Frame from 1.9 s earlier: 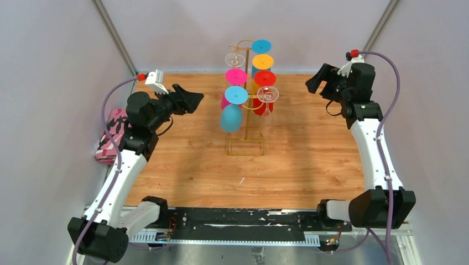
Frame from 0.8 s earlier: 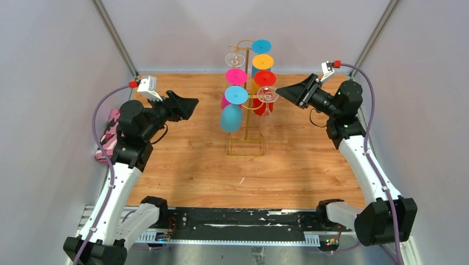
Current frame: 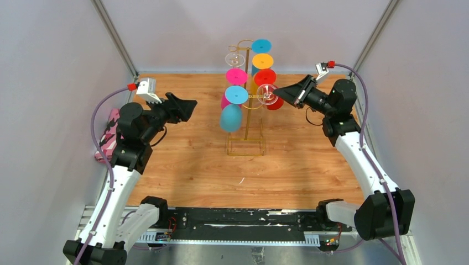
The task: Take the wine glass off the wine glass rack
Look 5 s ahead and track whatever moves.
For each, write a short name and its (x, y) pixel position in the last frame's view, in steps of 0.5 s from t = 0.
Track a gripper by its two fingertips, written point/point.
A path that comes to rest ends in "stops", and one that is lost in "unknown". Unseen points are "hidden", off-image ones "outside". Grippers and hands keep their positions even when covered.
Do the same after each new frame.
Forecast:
clear wine glass: (264, 110) (264, 110) (265, 111) (267, 112) (275, 113) (287, 116) (311, 85) (290, 64) (269, 77) (257, 89) (257, 92)
robot's left gripper: (181, 101)/(195, 100) (181, 101)/(195, 101) (181, 102)/(196, 102) (182, 102)/(197, 102) (182, 102)/(197, 102) (180, 104)/(195, 103) (191, 91)/(202, 97) (218, 81)/(215, 102) (226, 79)/(219, 97) (222, 80)/(214, 100) (218, 86)/(209, 108)
robot's right gripper: (273, 91)/(273, 92) (273, 90)/(273, 91) (275, 91)/(275, 91) (276, 89)/(276, 90) (281, 88)/(282, 88) (296, 95)/(296, 95) (334, 76)/(335, 76) (311, 55)/(311, 55) (304, 65)/(304, 65) (276, 84)/(276, 84) (279, 85)/(278, 85)

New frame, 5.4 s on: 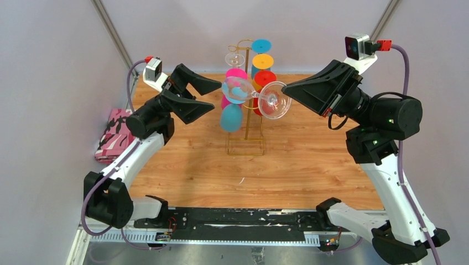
clear wine glass: (258, 95) (250, 95) (235, 102) (211, 79) (189, 53) (178, 73) (175, 94) (177, 97) stops
robot's left gripper: (221, 84)/(213, 104) (225, 90)/(217, 109) (210, 103)/(205, 114) (202, 105)/(201, 110) (161, 29)/(165, 29) (182, 79)/(186, 79) (179, 90)/(183, 89) (178, 92)/(181, 91) (173, 89)/(183, 88) (167, 70)/(179, 68) (203, 94)/(209, 90)
robot's right gripper: (283, 86)/(283, 86) (274, 83)/(273, 83) (273, 95)/(272, 95) (277, 93)/(270, 87) (304, 101)/(314, 92) (304, 98)/(324, 96) (299, 97)/(320, 95) (295, 97)/(317, 96) (290, 101)/(312, 99) stops

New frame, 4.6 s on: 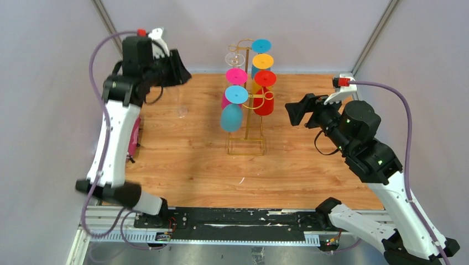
blue wine glass: (233, 110) (233, 110) (233, 110) (233, 110) (234, 105) (234, 102) (239, 108) (238, 106) (228, 103) (219, 102) (209, 91)
robot's left gripper: (179, 76)/(190, 75) (208, 92)/(214, 89) (221, 93)/(226, 89) (228, 95)/(231, 93) (229, 94)/(230, 93) (230, 94)/(230, 94) (234, 96)/(234, 95) (229, 91)/(229, 91) (218, 90)/(218, 90) (208, 83)/(208, 82) (209, 88)/(210, 89)
robot's right gripper: (287, 103)/(308, 101) (291, 104)/(312, 101) (292, 103)/(313, 101) (295, 104)/(316, 102) (293, 104)/(314, 102) (292, 104)/(312, 102) (286, 105)/(306, 104) (284, 105)/(302, 103) (280, 105)/(299, 104) (279, 107)/(298, 105) (273, 96)/(289, 87)

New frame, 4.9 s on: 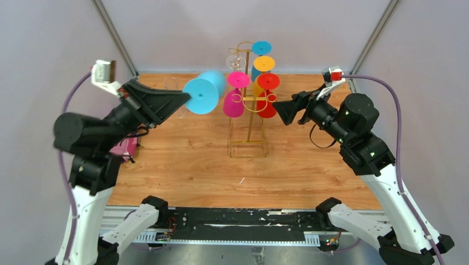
blue wine glass: (204, 92) (226, 90) (245, 88) (246, 88) (247, 87) (248, 88) (252, 98) (260, 103) (291, 100) (323, 96) (334, 91)
robot's left gripper: (191, 90)/(191, 90) (227, 94)/(227, 95) (223, 100)/(223, 101) (224, 99)/(224, 100) (224, 99)/(224, 100) (220, 85)/(219, 86) (232, 77)/(232, 77) (222, 71)/(222, 71) (200, 48)/(200, 48) (194, 90)/(194, 89) (190, 92)/(190, 92)
robot's right gripper: (274, 102)/(291, 95) (289, 74)/(290, 65) (288, 77)/(281, 70) (268, 85)/(258, 77) (266, 83)/(262, 80) (271, 92)/(268, 88) (277, 104)/(275, 101) (273, 89)/(273, 89) (339, 40)/(339, 40) (330, 84)/(330, 84) (329, 77)/(329, 77)

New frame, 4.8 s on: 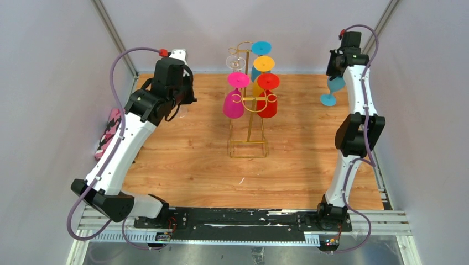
pink wine glass: (235, 95) (235, 95) (235, 95) (235, 95) (235, 95) (235, 95) (235, 95) (236, 95) (239, 95) (232, 90) (224, 85)
robot's left gripper: (192, 92)/(192, 92) (190, 94)/(191, 94) (192, 93)/(193, 93) (195, 93)/(197, 93) (207, 93)/(215, 93) (222, 78)/(227, 76) (224, 75)/(229, 72) (223, 78)/(229, 76) (229, 77)/(232, 76) (229, 79)/(231, 78) (221, 77)/(222, 76)
robot's right gripper: (330, 75)/(330, 75) (327, 82)/(327, 82) (322, 92)/(327, 93) (328, 74)/(339, 76) (334, 73)/(346, 76) (323, 67)/(335, 69) (323, 67)/(336, 68) (321, 67)/(334, 68) stops

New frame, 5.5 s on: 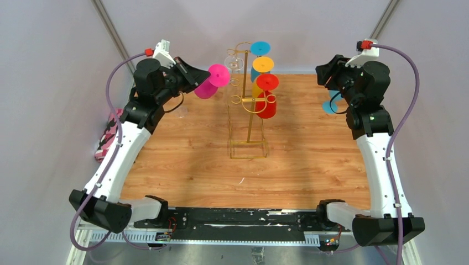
pink wine glass: (213, 81) (207, 78) (230, 94) (234, 111) (239, 120) (248, 124) (274, 111) (322, 95) (337, 121) (340, 121) (341, 118)
robot's left gripper: (208, 73)/(208, 72) (197, 75)/(197, 75) (211, 106)/(211, 106) (205, 140)/(204, 141) (204, 143)/(204, 144) (210, 136)/(210, 137) (205, 106)/(204, 122) (208, 72)/(209, 72) (197, 82)/(197, 82) (198, 86)/(198, 86) (197, 86)/(198, 86)
robot's right gripper: (317, 67)/(328, 68) (304, 69)/(314, 68) (286, 80)/(288, 72) (277, 98)/(272, 87) (268, 121)/(259, 108) (255, 134)/(254, 132) (262, 136)/(262, 136) (327, 87)/(327, 87) (330, 122)/(330, 122) (333, 119)/(333, 119) (332, 116)/(333, 116)

